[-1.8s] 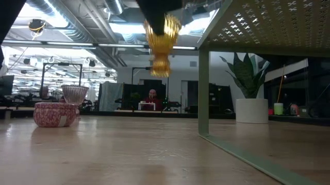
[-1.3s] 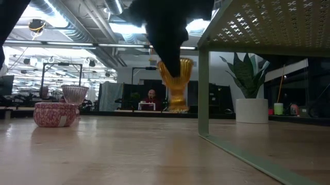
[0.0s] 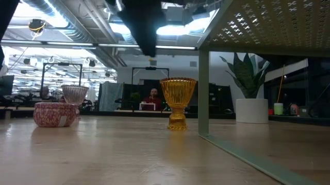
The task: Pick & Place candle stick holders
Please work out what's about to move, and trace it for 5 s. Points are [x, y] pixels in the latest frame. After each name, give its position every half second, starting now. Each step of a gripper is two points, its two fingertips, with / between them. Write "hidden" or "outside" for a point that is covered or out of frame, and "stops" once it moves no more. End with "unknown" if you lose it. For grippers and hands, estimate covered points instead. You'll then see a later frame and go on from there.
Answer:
pink ribbed glass candle holder: [75, 102] [75, 102] [75, 102] [75, 102] [76, 100] [89, 98] [118, 96] [133, 100] [141, 103] [146, 106] [152, 109]
robot's left gripper: [153, 57]/[147, 55] [95, 53]/[96, 53] [72, 67]/[72, 69] [72, 81]/[69, 84] [69, 90]/[67, 91] [83, 87]/[82, 87] [107, 82]/[106, 82] [127, 82]/[126, 82] [127, 86]/[124, 87] [124, 86]/[118, 88] [132, 82]/[131, 82]

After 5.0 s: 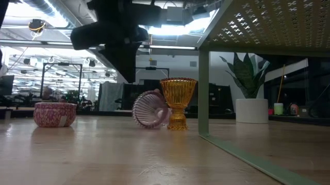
amber ribbed glass candle holder: [178, 103] [178, 103] [178, 103] [185, 102] stops
pink ribbed glass candle holder: [152, 109] [153, 109] [152, 109] [150, 107] [136, 82] [119, 51] [135, 37] [160, 28] [185, 28] [193, 30] [193, 30]
robot's left gripper: [132, 82]/[131, 82] [145, 87]/[139, 93] [148, 95]/[144, 102] [145, 104]/[145, 105] [112, 65]/[111, 65] [99, 43]/[100, 42] [110, 36]/[110, 35] [139, 28]/[140, 27] [172, 29]/[172, 28] [178, 29]/[179, 28] [180, 28]/[181, 26]
robot's right gripper: [267, 39]/[252, 51] [267, 39]/[252, 51] [267, 39]/[252, 51] [267, 39]/[252, 51] [267, 39]/[252, 51] [262, 36]/[251, 44] [256, 28]/[251, 56] [252, 30]/[251, 54] [231, 5]/[228, 19] [202, 12]/[197, 24] [187, 19]/[183, 26]

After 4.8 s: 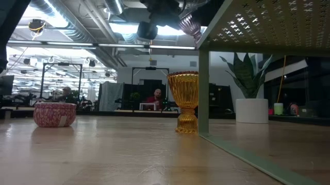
pink ribbed glass candle holder: [193, 30] [193, 30] [192, 28] [192, 22] [187, 12] [173, 11] [156, 25] [145, 38] [146, 32] [149, 23] [147, 25]
robot's left gripper: [178, 29]/[179, 27] [180, 27]/[181, 26] [179, 30]/[181, 28] [185, 28]/[188, 20] [184, 17]/[184, 16] [154, 21]/[154, 20] [154, 25]/[155, 24] [138, 39]/[139, 39] [144, 34]/[145, 33] [147, 28]/[147, 27] [147, 27]/[147, 26]
robot's right gripper: [190, 17]/[185, 25] [187, 18]/[183, 24] [187, 22]/[184, 27] [186, 17]/[184, 26] [184, 8]/[183, 21] [189, 3]/[186, 13] [172, 12]/[165, 17] [163, 11]/[158, 13] [156, 12]/[152, 12] [157, 14]/[152, 12] [153, 18]/[150, 16]

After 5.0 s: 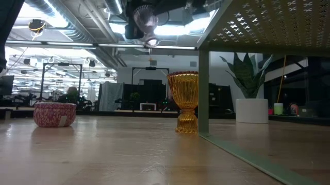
pink ribbed glass candle holder: [147, 25] [143, 35] [153, 42] [173, 25] hidden hidden hidden hidden hidden hidden hidden
robot's left gripper: [147, 27]/[147, 26] [144, 34]/[144, 32] [143, 33]/[144, 29] [136, 22]/[136, 16] [134, 20]/[135, 14] [134, 15]/[136, 7] [133, 10]/[137, 1] [133, 6]/outside stops
robot's right gripper: [153, 18]/[150, 16] [151, 26]/[150, 26] [157, 29]/[157, 29] [173, 12]/[172, 12] outside outside outside outside outside outside outside

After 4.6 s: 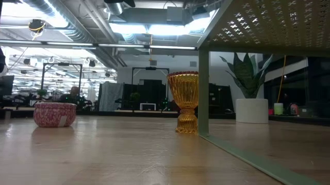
round pink patterned candle tin: [55, 115] [55, 115] [55, 115] [55, 115] [55, 115] [55, 115] [55, 115] [55, 115] [54, 115] [75, 87] [95, 59]
robot's left gripper: [133, 7]/outside [133, 7]/outside [133, 7]/outside [133, 6]/outside outside [96, 9]/outside [71, 54]/[59, 46] [61, 91]/[35, 88] [66, 110]/[37, 111] [65, 117]/[42, 117] [80, 97]/[63, 86]

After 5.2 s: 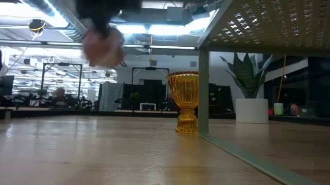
robot's left gripper: [110, 64]/[101, 42] outside outside outside outside outside outside outside outside outside outside

